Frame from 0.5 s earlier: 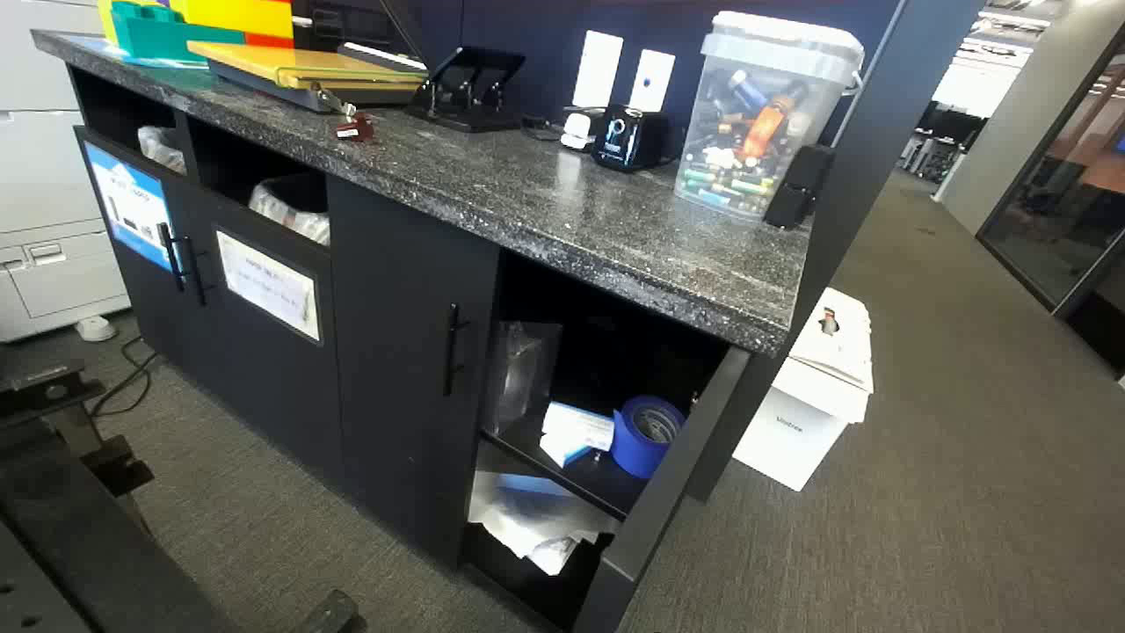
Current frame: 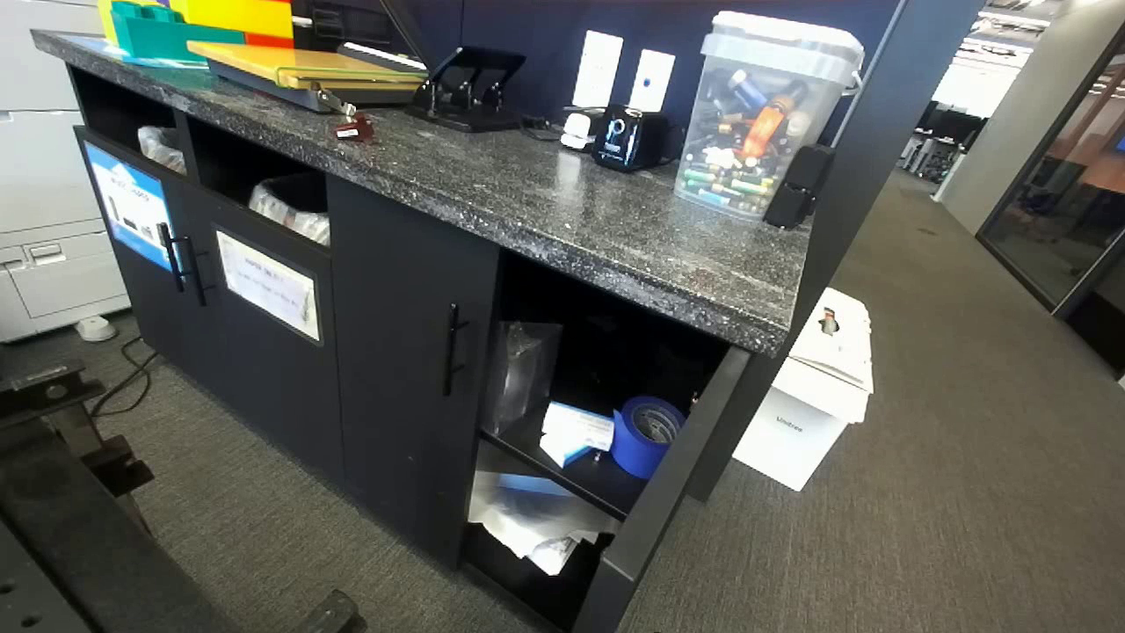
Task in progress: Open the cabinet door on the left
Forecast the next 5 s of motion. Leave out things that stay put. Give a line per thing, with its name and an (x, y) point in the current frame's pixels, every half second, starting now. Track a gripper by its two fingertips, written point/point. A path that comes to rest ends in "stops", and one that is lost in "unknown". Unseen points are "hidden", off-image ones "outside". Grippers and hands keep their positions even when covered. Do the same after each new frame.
black cabinet door with bar handle: (406, 369) (406, 369) (406, 369) (406, 369) (406, 369) (406, 369) (406, 369) (406, 369) (406, 369) (399, 373) (376, 382)
robot gripper: outside outside (376, 234)/(276, 155) (410, 348)/(340, 283) (433, 399)/(374, 349) (437, 425)/(387, 383) (450, 397)/(406, 363) (454, 379)/(419, 353) (457, 362)/(431, 344) (436, 359)/(418, 348) (377, 380)/(362, 371)

